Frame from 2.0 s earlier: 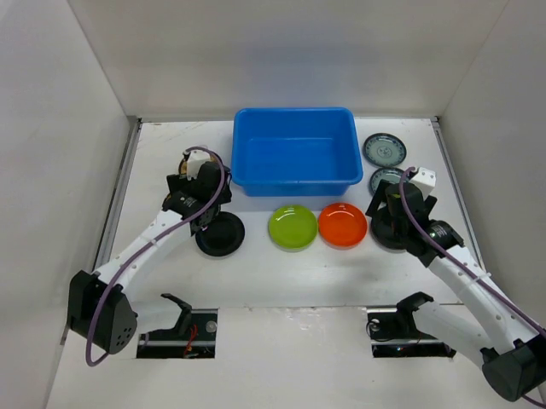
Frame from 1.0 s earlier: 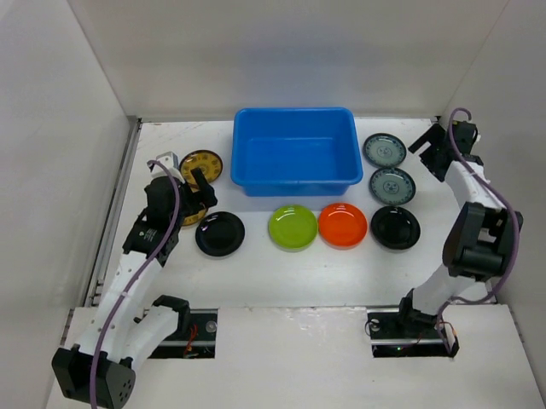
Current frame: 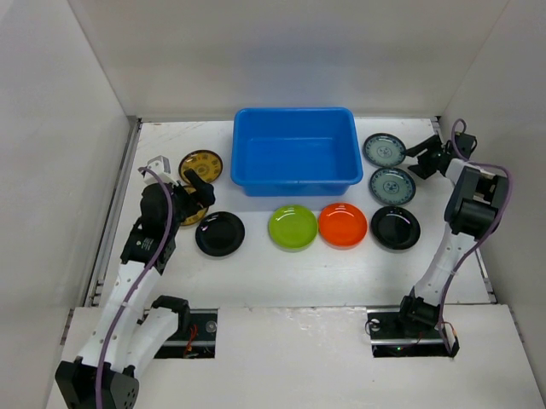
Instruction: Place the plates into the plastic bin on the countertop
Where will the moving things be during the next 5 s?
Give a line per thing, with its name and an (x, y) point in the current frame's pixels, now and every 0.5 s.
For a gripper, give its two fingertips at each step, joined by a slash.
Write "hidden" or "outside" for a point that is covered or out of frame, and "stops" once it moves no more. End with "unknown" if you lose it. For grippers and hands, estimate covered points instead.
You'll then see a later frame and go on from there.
blue patterned plate: (385, 150) (379, 146) (386, 105) (311, 110) (293, 144) (296, 155) stops
blue patterned plate: (392, 186) (392, 186) (392, 186) (392, 186) (392, 186) (392, 186) (392, 186) (392, 186) (392, 186) (390, 178) (395, 156)
robot's left gripper: (182, 197)/(211, 185) (179, 198)/(207, 186) (181, 198)/(209, 186) (190, 200)/(218, 190) (189, 198)/(217, 188) (194, 201)/(221, 192) (203, 198)/(230, 190) stops
robot's right gripper: (403, 153)/(409, 167) (392, 159)/(392, 159) (402, 135)/(402, 135) (323, 103)/(323, 103) (312, 153)/(312, 153) (310, 149)/(324, 152) (380, 126)/(399, 137) (407, 185)/(421, 202) (401, 188)/(412, 204) (400, 194)/(402, 196) (401, 184)/(401, 184)

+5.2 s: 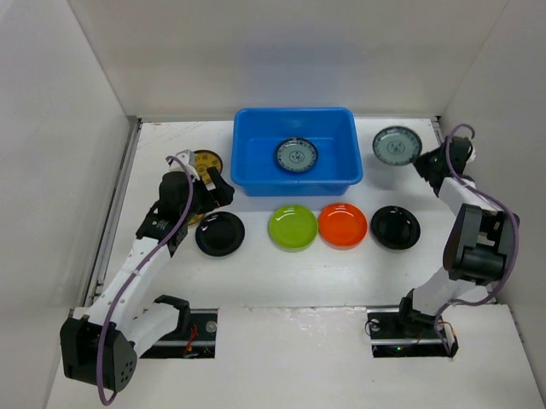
blue patterned plate: (397, 146) (345, 103) (301, 143) (298, 153) stops
yellow patterned plate: (186, 205) (186, 205) (186, 205) (186, 205) (186, 205) (186, 205) (186, 205) (186, 205) (185, 205) (175, 183) (197, 139)
robot's left gripper: (205, 196)/(233, 188) (204, 197)/(232, 189) (197, 197)/(225, 189) (197, 198)/(225, 189) (197, 200)/(225, 191) (172, 196)/(194, 178) (162, 208)/(181, 187) (174, 238)/(187, 217) (179, 225)/(183, 217) (163, 219)/(164, 217) (164, 124)/(165, 123)
robot's right gripper: (412, 159)/(412, 159) (349, 92)/(349, 92) (322, 150)/(322, 150) (317, 149)/(322, 151) (316, 137)/(334, 141) (335, 155)/(354, 159) (332, 172)/(351, 175) (327, 175)/(344, 179) (330, 180)/(346, 184) (329, 180)/(344, 184) (342, 178)/(357, 183)

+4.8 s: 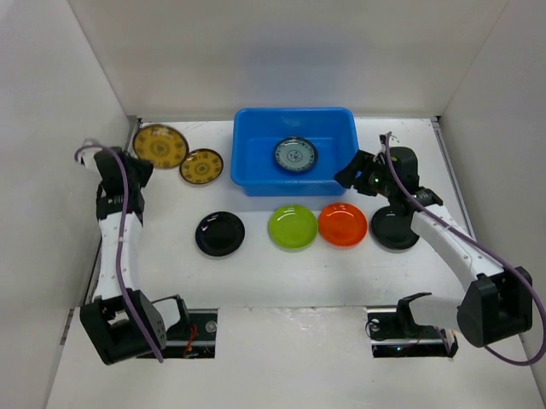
yellow patterned plate: (160, 146) (260, 129) (291, 143) (293, 150) (295, 152) stops
yellow patterned plate: (201, 166) (201, 166) (201, 166) (201, 166) (201, 166) (201, 166) (201, 166) (207, 159) (201, 114) (270, 100) (294, 145)
robot's left gripper: (147, 163)/(148, 161) (244, 115)/(246, 114) (276, 143)/(278, 142) (274, 144)/(285, 140) (212, 117)/(231, 107) (188, 198)/(199, 181) (187, 190)/(194, 174) (192, 171)/(193, 169) (186, 125)/(186, 123) (249, 102)/(250, 101) (276, 142)/(278, 140)
robot's right gripper: (335, 176)/(351, 180) (362, 177)/(377, 184) (368, 186)/(383, 194) (367, 188)/(383, 196) (360, 187)/(376, 195) (351, 183)/(367, 190) (354, 185)/(370, 191) (361, 186)/(377, 193) stops

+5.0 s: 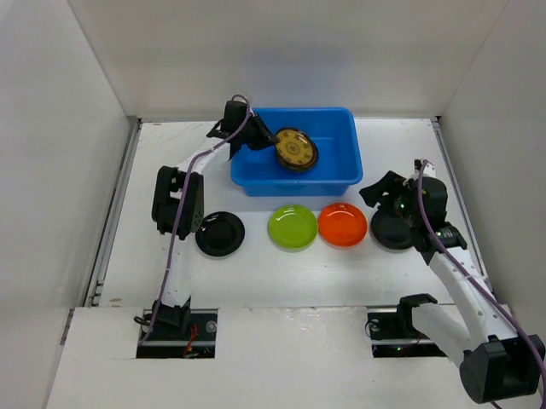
black plate: (220, 233) (220, 233) (220, 233) (220, 233) (220, 233) (220, 233) (218, 219) (204, 162) (243, 105) (288, 143) (297, 152)
robot's left gripper: (276, 142)/(278, 140) (272, 146)/(285, 140) (215, 124)/(233, 115) (195, 222)/(209, 208) (190, 249)/(202, 234) (199, 254)/(208, 242) (203, 237)/(204, 235) (173, 169)/(173, 167) (242, 112)/(243, 111) (284, 150)/(285, 149) (275, 160)/(291, 147)
robot's right gripper: (361, 190)/(377, 196) (362, 191)/(377, 198) (348, 192)/(364, 199) (325, 188)/(340, 192) (314, 191)/(330, 195) (316, 196)/(332, 199) (320, 194)/(335, 198) (334, 188)/(349, 193) (362, 192)/(378, 199) (398, 207)/(411, 221) (392, 232)/(402, 249)

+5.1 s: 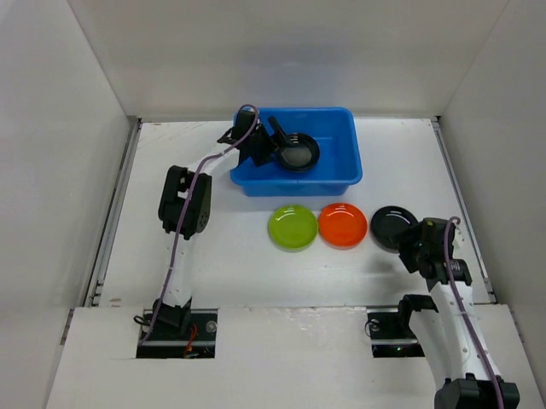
black plate: (395, 228) (395, 228) (395, 225) (405, 208) (376, 163) (314, 118) (300, 145) (297, 151) stops
green plate: (293, 227) (293, 227) (293, 227) (293, 227) (293, 227) (293, 227) (293, 227) (293, 227) (293, 227) (292, 228) (284, 219)
robot's left gripper: (274, 158)/(293, 144) (270, 121)/(290, 107) (233, 128)/(254, 114) (197, 148)/(217, 132) (190, 164)/(213, 148) (200, 201)/(225, 187) (225, 219)/(250, 208) (235, 226)/(261, 218) (253, 226)/(278, 219) (271, 233)/(279, 231) (256, 233)/(257, 233)
robot's right gripper: (391, 237)/(400, 254) (396, 247)/(401, 262) (403, 239)/(405, 247) (413, 234)/(413, 234) (424, 155)/(424, 155) (329, 131)/(329, 131) (319, 147)/(319, 147) (313, 147)/(321, 152) (323, 139)/(333, 145) (332, 159)/(342, 165) (331, 159)/(340, 165)

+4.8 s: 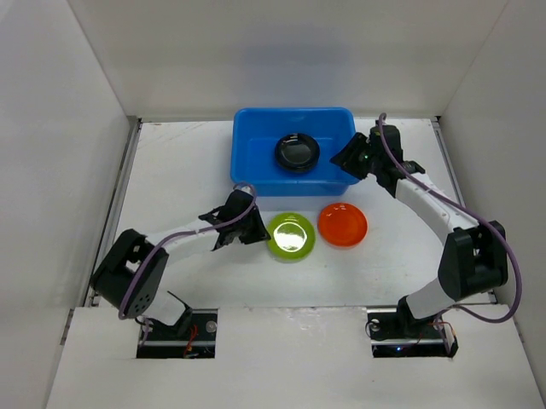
green plate: (290, 235) (273, 192) (277, 143) (287, 142) (294, 148) (295, 149) (295, 149) (295, 149) (295, 149) (295, 149) hidden
orange plate: (342, 224) (342, 224) (342, 224) (342, 224) (342, 224) (342, 224) (339, 225) (312, 230) (268, 150) (294, 152) (298, 148)
robot's left gripper: (268, 236)/(269, 236) (244, 203)/(246, 203) (254, 142)/(255, 141) (270, 144)/(271, 144) (266, 148)/(288, 138) (261, 117)/(286, 107) (228, 132)/(253, 120) (192, 154)/(216, 139) (183, 180)/(207, 164) (171, 210)/(195, 191) (168, 218)/(192, 199)
robot's right gripper: (332, 160)/(341, 166) (344, 160)/(352, 167) (374, 189)/(382, 197) (374, 213)/(383, 222) (371, 229)/(379, 239) (361, 231)/(369, 240) (359, 231)/(362, 235) (333, 232)/(333, 232) (293, 146)/(293, 146) (315, 153)/(315, 153) (318, 151)/(319, 151)

